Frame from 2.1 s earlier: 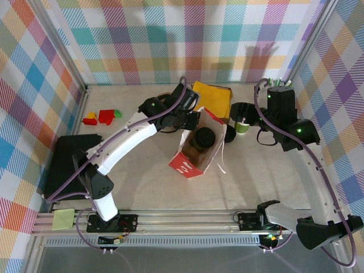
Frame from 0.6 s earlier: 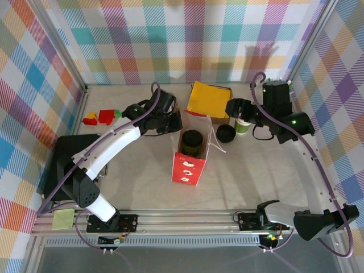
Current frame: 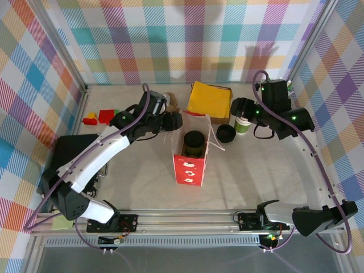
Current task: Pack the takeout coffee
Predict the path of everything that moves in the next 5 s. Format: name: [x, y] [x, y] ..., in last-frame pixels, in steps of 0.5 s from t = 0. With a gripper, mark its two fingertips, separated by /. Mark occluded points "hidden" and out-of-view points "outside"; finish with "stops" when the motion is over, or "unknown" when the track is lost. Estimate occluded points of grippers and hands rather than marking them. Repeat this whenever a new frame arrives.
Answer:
green wrapped straw: hidden hidden [275, 98] [275, 98] [275, 98] [275, 98] [275, 98] [276, 97] [279, 94] [258, 96] [218, 107]
robot's left gripper: [170, 122]/[179, 120] [155, 114]/[167, 113] [148, 117]/[161, 117] [153, 111]/[166, 112] [160, 112]/[172, 113] [160, 111]/[172, 113] [160, 111]/[172, 113] [161, 112]/[173, 113] [158, 112]/[170, 113] stops
robot's right gripper: [235, 107]/[251, 112] [249, 100]/[267, 104] [275, 95]/[288, 101] [280, 93]/[290, 98] [278, 97]/[286, 100] [280, 96]/[284, 98] [280, 97]/[284, 99] [284, 97]/[285, 97] [296, 83]/[297, 83] [278, 76]/[278, 76] [223, 87]/[223, 87]

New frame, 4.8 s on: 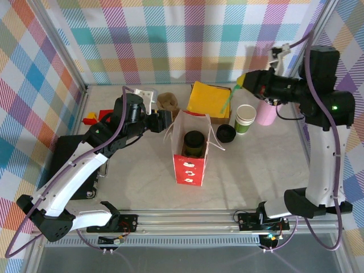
green wrapped straw: [229, 100] [201, 118] hidden hidden hidden hidden hidden hidden hidden hidden hidden
robot's left gripper: [158, 112]/[169, 114] [157, 113]/[168, 115] [157, 114]/[168, 116] [156, 114]/[168, 116] [155, 116]/[166, 117] [154, 117]/[166, 118] stops
robot's right gripper: [238, 81]/[238, 81] [202, 100]/[202, 100] [180, 131]/[181, 132] [178, 134]/[181, 134] [190, 104]/[199, 102] [206, 83]/[217, 83] [205, 92]/[217, 92] [203, 98]/[216, 99] [205, 104]/[218, 105] [206, 106]/[214, 107] [208, 97]/[210, 97]

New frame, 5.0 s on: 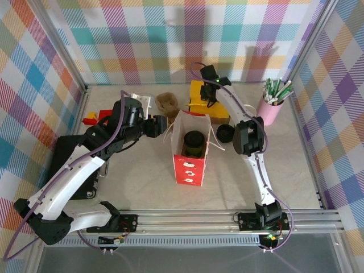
yellow napkin: [206, 94] [204, 74] [187, 66] [186, 97] [186, 127] [191, 135] [192, 142] [192, 139] [192, 142] [193, 144] [193, 145]
robot's left gripper: [153, 118]/[164, 120] [151, 118]/[163, 119] [155, 119]/[166, 121] [162, 126]/[171, 127] [164, 128]/[172, 129] [168, 133]/[175, 133] [167, 135]/[175, 135] [166, 134]/[174, 135] [161, 131]/[169, 131] [158, 131]/[167, 132] [147, 127]/[159, 127]
robot's right gripper: [208, 97]/[210, 97] [210, 77]/[210, 77] [196, 75]/[197, 75] [180, 121]/[181, 121] [192, 135]/[193, 135] [195, 142]/[195, 142] [199, 147]/[201, 147] [190, 133]/[199, 132] [182, 131]/[190, 131] [186, 142]/[190, 142] [182, 117]/[194, 116]

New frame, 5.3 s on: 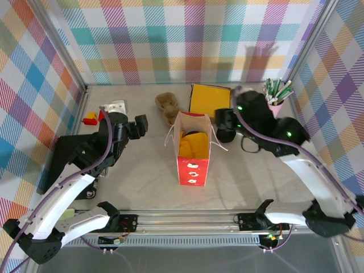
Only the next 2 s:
robot's left gripper: [120, 118]/[141, 116] [98, 135]/[120, 129] [105, 144]/[125, 139] [111, 138]/[130, 134] [112, 135]/[131, 132]
robot's right gripper: [219, 112]/[236, 111] [253, 144]/[275, 147] [246, 142]/[266, 143] [239, 133]/[258, 133] [238, 131]/[257, 130]

